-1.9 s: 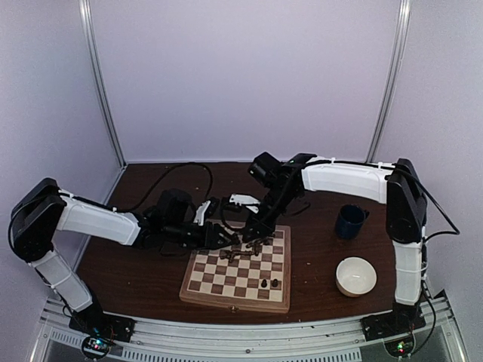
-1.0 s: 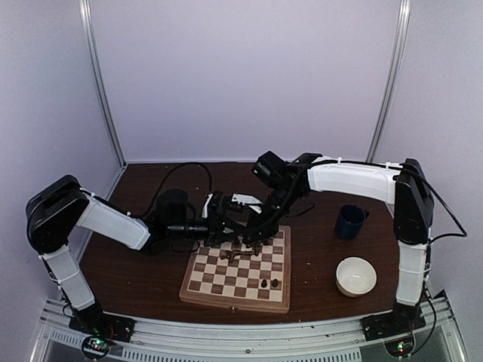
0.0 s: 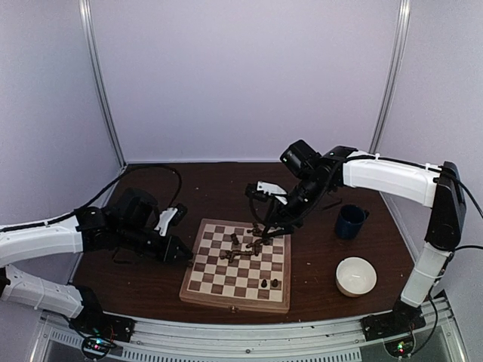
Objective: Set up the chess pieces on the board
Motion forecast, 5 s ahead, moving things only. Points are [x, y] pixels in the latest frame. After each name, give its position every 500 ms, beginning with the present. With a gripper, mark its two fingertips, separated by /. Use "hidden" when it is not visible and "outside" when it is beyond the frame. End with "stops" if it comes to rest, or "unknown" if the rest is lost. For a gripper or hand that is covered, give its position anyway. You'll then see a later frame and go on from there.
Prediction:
dark brown chess rook: [189, 262] [182, 288] [190, 284] [194, 282] stops
dark brown chess pawn: [224, 256] [224, 256] [224, 256] [224, 256] [224, 256] [224, 256] [224, 256] [224, 256] [225, 253] [229, 246] [228, 244]
dark brown chess pawn: [231, 258] [231, 258] [231, 258] [231, 258] [231, 258] [231, 258] [231, 258] [231, 258] [231, 256] [232, 249] [232, 247]
left gripper: [192, 256]/[189, 261] [186, 284]/[182, 289] [195, 280]/[189, 284] [199, 279]/[192, 283] [202, 272]/[193, 278] [207, 245]/[200, 250] [206, 235]/[200, 240] [206, 237]/[200, 241] [210, 237]/[205, 242] [220, 238]/[215, 243] [225, 237]/[221, 243]
right gripper: [262, 235]/[266, 238] [262, 236]/[266, 240] [260, 238]/[265, 241] [260, 238]/[264, 242] [259, 238]/[264, 242] [258, 240]/[262, 244] [252, 246]/[257, 251] [246, 253]/[251, 259] [243, 252]/[246, 257] [241, 246]/[245, 250] [241, 244]/[244, 250]

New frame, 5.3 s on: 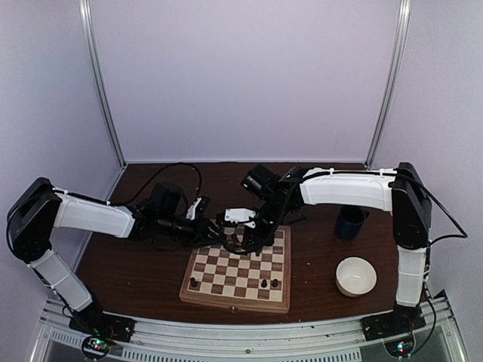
dark brown chess bishop: [234, 244] [231, 244] [220, 244] [218, 242] [243, 258] [249, 273] [251, 277] [252, 280] stops
dark brown chess pawn: [228, 244] [225, 247] [211, 258] [202, 268] stops
dark brown chess pawn: [232, 247] [230, 249] [217, 258] [208, 268] stops
left gripper: [227, 238]/[223, 244] [227, 240]/[224, 244] [219, 241]/[216, 244] [219, 238]/[215, 242] [245, 255]/[240, 258] [252, 271]/[247, 274] [254, 276]/[248, 278] [254, 279]/[249, 282] [253, 281]/[247, 284] [228, 265]/[221, 268] [203, 248]/[196, 253]
right gripper: [241, 244]/[244, 250] [241, 245]/[245, 251] [244, 251]/[249, 256] [254, 243]/[259, 247] [297, 211]/[302, 215] [298, 208]/[303, 211] [298, 207]/[303, 211] [299, 206]/[303, 210] [298, 206]/[303, 210] [288, 209]/[293, 213] [278, 212]/[283, 216]

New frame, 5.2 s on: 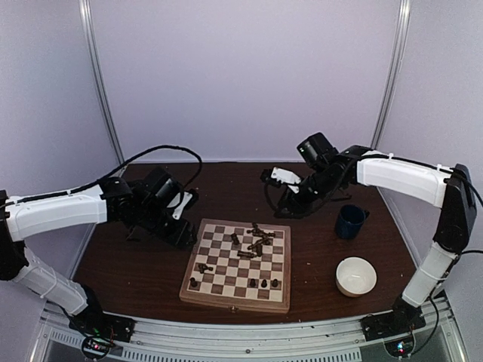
dark brown chess pawn: [202, 268] [202, 268] [202, 268] [205, 256] [209, 245] [210, 229] [209, 218] [211, 208] [211, 209] [210, 216] [204, 241]
dark brown chess pawn: [208, 268] [208, 268] [208, 268] [211, 257] [214, 245] [215, 230] [214, 220] [215, 211] [216, 212] [217, 214] [220, 216]
left gripper: [195, 242]/[187, 247] [187, 236]/[181, 242] [180, 231]/[175, 237] [182, 228]/[177, 234] [184, 226]/[180, 231] [192, 220]/[187, 225] [204, 217]/[200, 222] [213, 214]/[209, 220] [215, 211]/[212, 216] [214, 211]/[211, 215] [211, 212]/[208, 217]
right gripper: [275, 213]/[280, 217] [241, 240]/[246, 245] [208, 266]/[212, 272] [211, 255]/[214, 261] [214, 244]/[217, 249] [215, 230]/[218, 235] [214, 220]/[217, 224] [216, 212]/[218, 216] [216, 212]/[218, 216] [217, 214]/[219, 218] [220, 217]/[223, 220]

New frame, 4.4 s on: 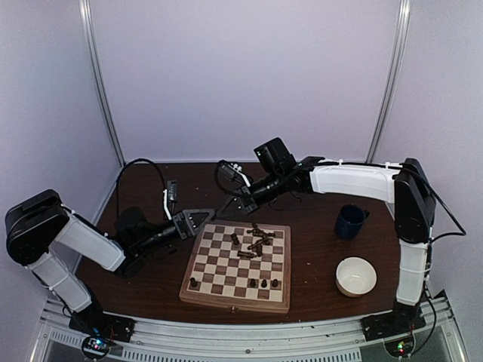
dark brown chess pawn: [211, 212] [204, 240] [209, 243] stops
dark brown chess pawn: [217, 213] [218, 215] [231, 223] [229, 229] [229, 228] [229, 228] [229, 226] [229, 224] [229, 214] [228, 206] [226, 205]
left gripper: [215, 210]/[212, 215] [210, 212]/[207, 216] [217, 216]/[213, 221] [224, 229]/[220, 234] [228, 228]/[224, 234] [230, 225]/[227, 231] [230, 223]/[228, 228] [231, 221]/[229, 226] [229, 210]/[226, 215] [226, 202]/[224, 207] [225, 200]/[222, 205]
right gripper: [217, 213]/[219, 217] [219, 216]/[221, 219] [231, 222]/[234, 227] [230, 229]/[233, 233] [229, 227]/[232, 232] [229, 228]/[232, 233] [229, 226]/[232, 232] [228, 223]/[231, 230] [230, 210]/[233, 216] [228, 200]/[231, 205] [224, 202]/[226, 206]

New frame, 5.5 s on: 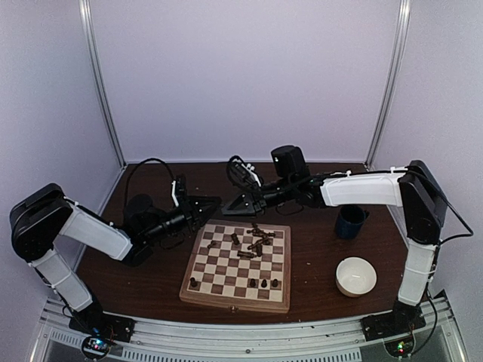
left gripper: [222, 200]/[220, 204] [221, 197]/[219, 202] [222, 198]/[220, 203] [222, 198]/[219, 203] [212, 196]/[209, 201] [176, 202]/[173, 207] [171, 214]/[167, 219] [171, 215]/[168, 220] [174, 216]/[171, 222] stops
right gripper: [221, 209]/[224, 214] [224, 204]/[227, 209] [225, 204]/[227, 208] [223, 204]/[225, 208] [231, 211]/[234, 215] [236, 261]/[241, 263] [238, 281]/[244, 283] stops

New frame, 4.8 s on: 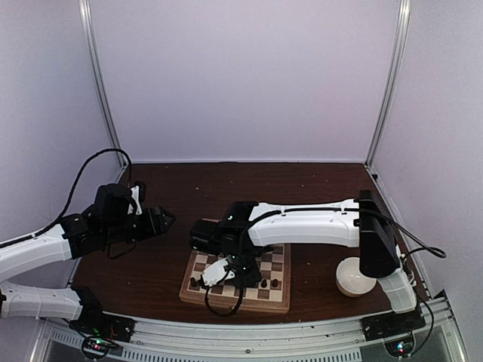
dark brown chess pawn: hidden hidden hidden [211, 244] [211, 244] [211, 244] [211, 246] [211, 249] [213, 253] [214, 232] [214, 214]
left gripper: [176, 217]/[172, 222] [176, 217]/[173, 222] [180, 222]/[176, 227] [192, 231]/[187, 236] [196, 228]/[191, 232] [188, 227]/[183, 232] [186, 230]/[181, 235] [186, 232]/[181, 237] [187, 235]/[182, 239] [199, 223]/[195, 228] [209, 213]/[205, 219]
right gripper: [239, 284]/[244, 286] [236, 285]/[244, 286] [234, 282]/[243, 284] [251, 249]/[259, 251] [250, 229]/[256, 232] [225, 238]/[231, 241] [218, 243]/[223, 246] [216, 247]/[220, 251] [216, 253]/[219, 257] [216, 232]/[220, 236] [216, 215]/[219, 219]

